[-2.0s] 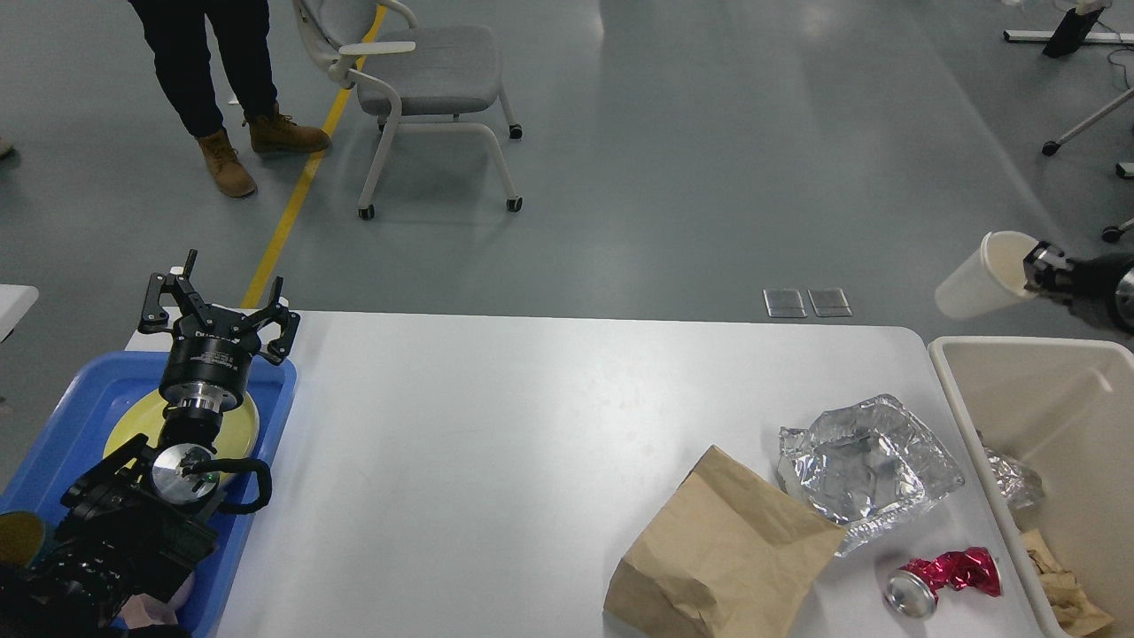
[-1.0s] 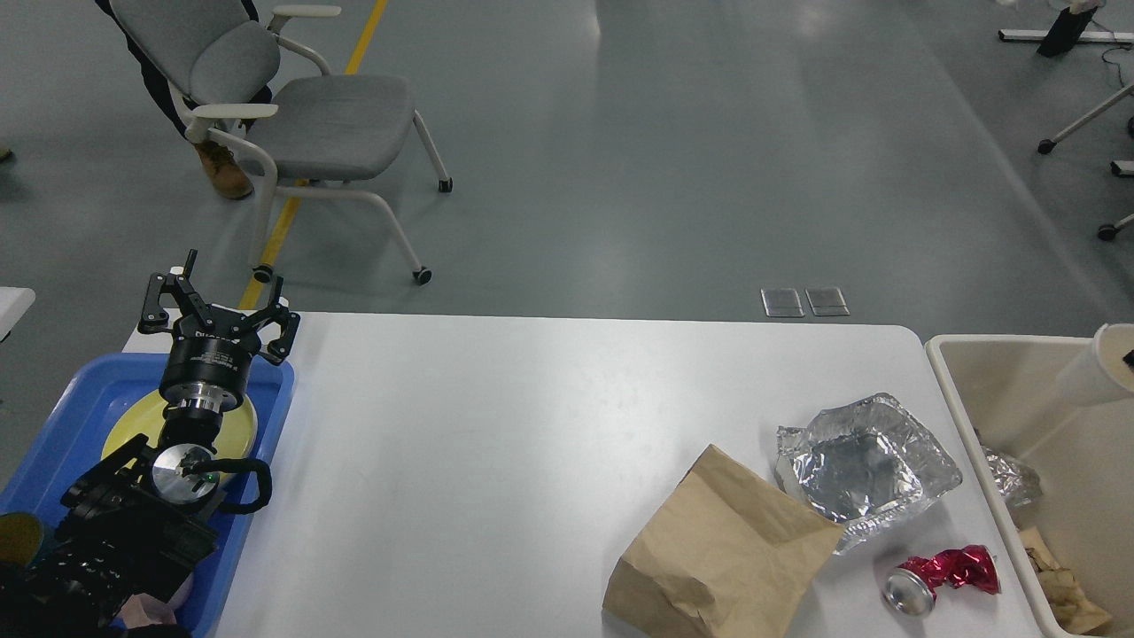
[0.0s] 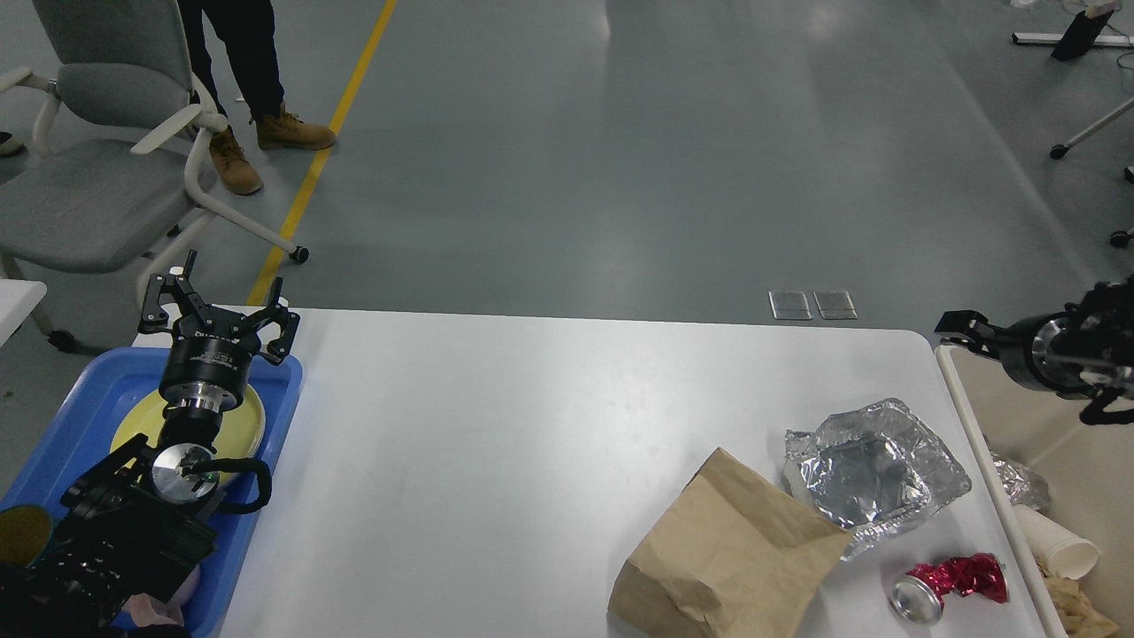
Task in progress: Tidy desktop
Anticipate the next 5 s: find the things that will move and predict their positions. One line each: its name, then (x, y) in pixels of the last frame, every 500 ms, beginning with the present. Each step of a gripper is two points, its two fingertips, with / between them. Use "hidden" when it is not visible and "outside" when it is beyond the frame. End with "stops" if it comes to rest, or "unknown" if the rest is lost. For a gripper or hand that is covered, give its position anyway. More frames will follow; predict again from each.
aluminum foil tray: (868, 470) (868, 470) (868, 470) (868, 470) (856, 460) (844, 449) (920, 279) (1101, 285) (1071, 520) (1058, 555) (1063, 560)
gray wheeled chair: (110, 163) (45, 175) (22, 163) (31, 159) (34, 170) (35, 181) (46, 181) (46, 181) (46, 181) (40, 166) (36, 154)
robot's right gripper: (946, 338)/(1017, 373) (849, 362)/(924, 403) (887, 466)/(952, 514) (916, 486)/(949, 512) (919, 498)/(924, 502) (905, 461)/(905, 461) (974, 260)/(974, 260) outside outside (1066, 314)/(1128, 359) (872, 305)/(957, 330)

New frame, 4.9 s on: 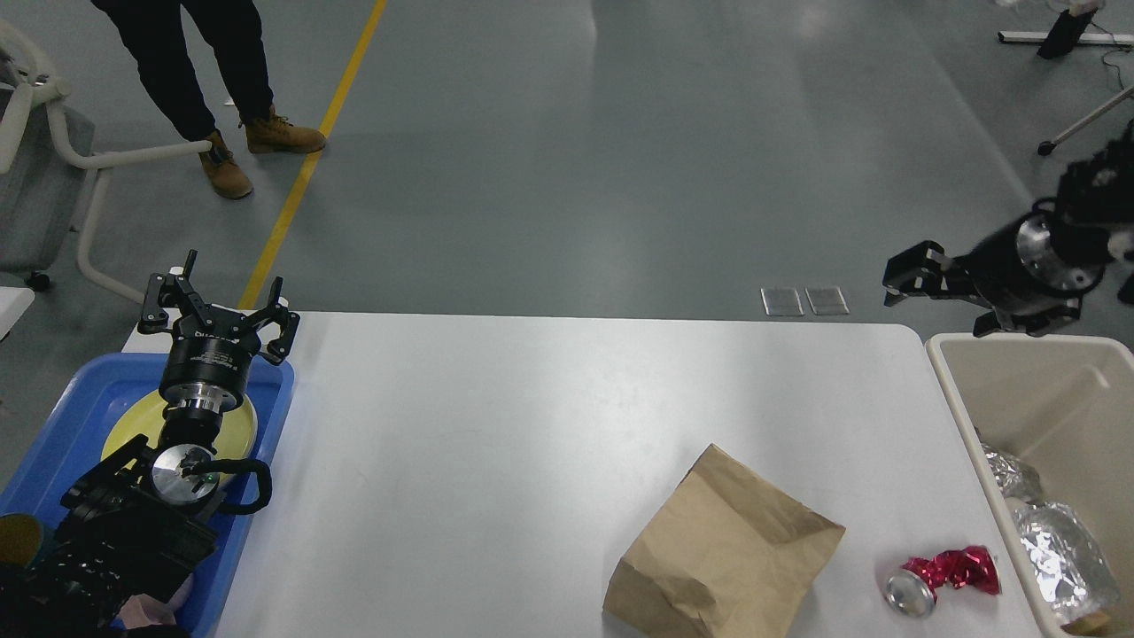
crushed red can: (941, 579) (941, 579) (941, 580) (943, 582) (968, 603) (1028, 495) (1088, 388) (1131, 403) (1093, 467) (1046, 500) (1021, 517)
gray wheeled chair: (35, 156) (38, 141) (9, 111) (10, 142) (39, 142) (43, 155) (47, 167) (51, 176) stops
robot's right gripper: (888, 301)/(971, 328) (883, 394)/(966, 430) (900, 523)/(964, 581) (928, 556)/(977, 603) (957, 583)/(957, 583) (968, 455)/(968, 455) (1042, 211)/(1042, 211) outside (1107, 422)/outside (962, 384)/(1028, 429) (834, 448)/(907, 488)

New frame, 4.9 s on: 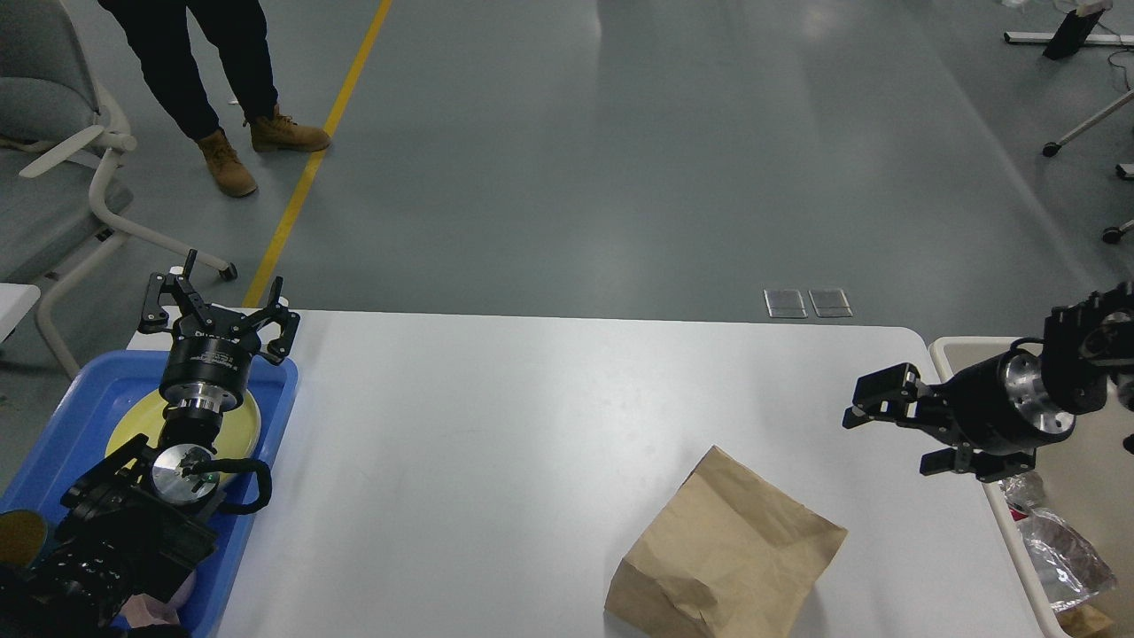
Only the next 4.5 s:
brown paper bag: (723, 553) (723, 553) (720, 555) (724, 554) (791, 410) (956, 370) (1050, 389) (1056, 455) (1055, 463) (1054, 471)
gray wheeled chair: (53, 183) (53, 183) (53, 183) (53, 183) (41, 178) (41, 163) (35, 121) (12, 60) (18, 53) (24, 45)
robot's right gripper: (844, 423)/(915, 463) (810, 524)/(881, 568) (787, 561)/(825, 594) (801, 556)/(801, 556) (852, 391)/(852, 391) (1087, 233)/(1087, 233) outside (1105, 402)/outside (1085, 225)/(1100, 293) (998, 122)/(946, 189)

